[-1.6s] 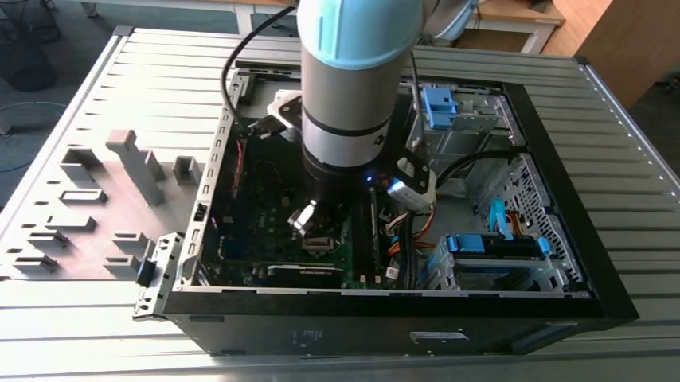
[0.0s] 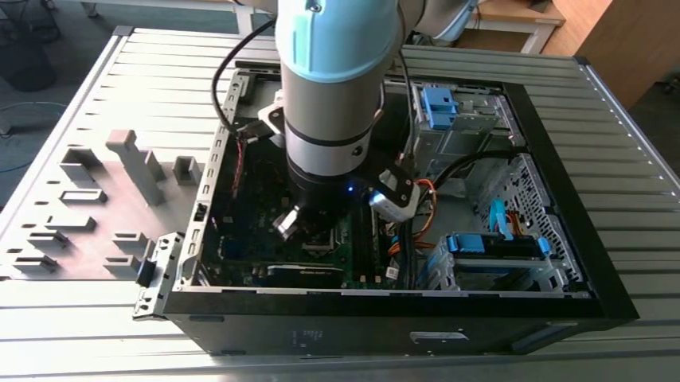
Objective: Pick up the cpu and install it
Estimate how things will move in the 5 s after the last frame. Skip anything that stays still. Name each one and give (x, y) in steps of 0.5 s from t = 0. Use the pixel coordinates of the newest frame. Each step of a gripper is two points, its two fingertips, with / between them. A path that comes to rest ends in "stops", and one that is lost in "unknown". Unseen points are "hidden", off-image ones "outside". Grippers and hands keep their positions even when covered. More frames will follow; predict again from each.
gripper: (323, 238)/(322, 238) (316, 239)/(316, 239) (310, 241)/(309, 241) (305, 244)/(304, 244) (304, 250)/(304, 250) stops

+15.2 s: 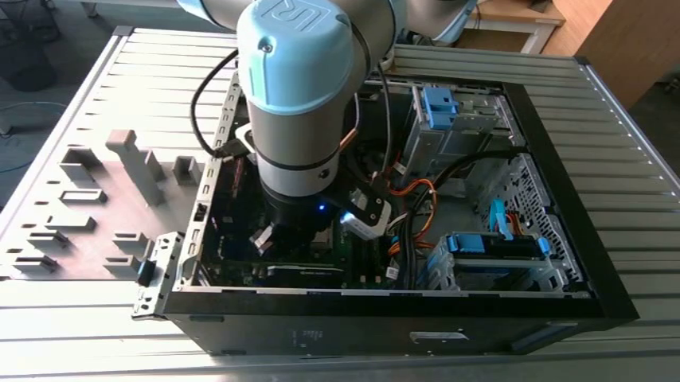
gripper: (303, 249)/(303, 249) (304, 248)/(304, 248) (309, 248)/(309, 248) (309, 245)/(309, 245) (309, 239)/(309, 239) (312, 237)/(312, 237) (325, 237)/(325, 237) (330, 235)/(329, 235) stops

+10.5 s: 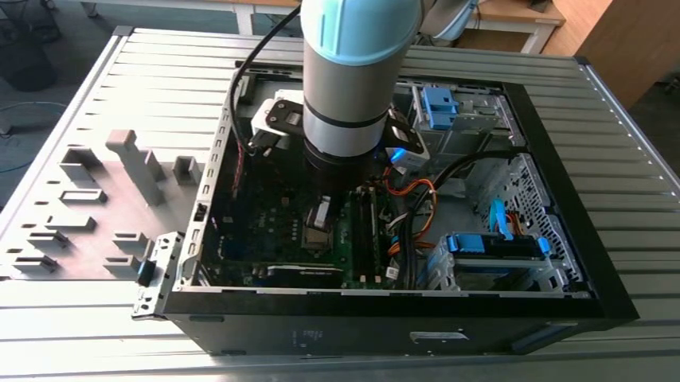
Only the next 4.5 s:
gripper: (332, 218)/(332, 218) (332, 218)/(332, 218) (332, 217)/(332, 218) (332, 213)/(332, 213) (333, 208)/(333, 208) (336, 207)/(336, 208) (350, 207)/(350, 208) (361, 204)/(361, 204) (366, 195)/(366, 195) (365, 187)/(365, 188)

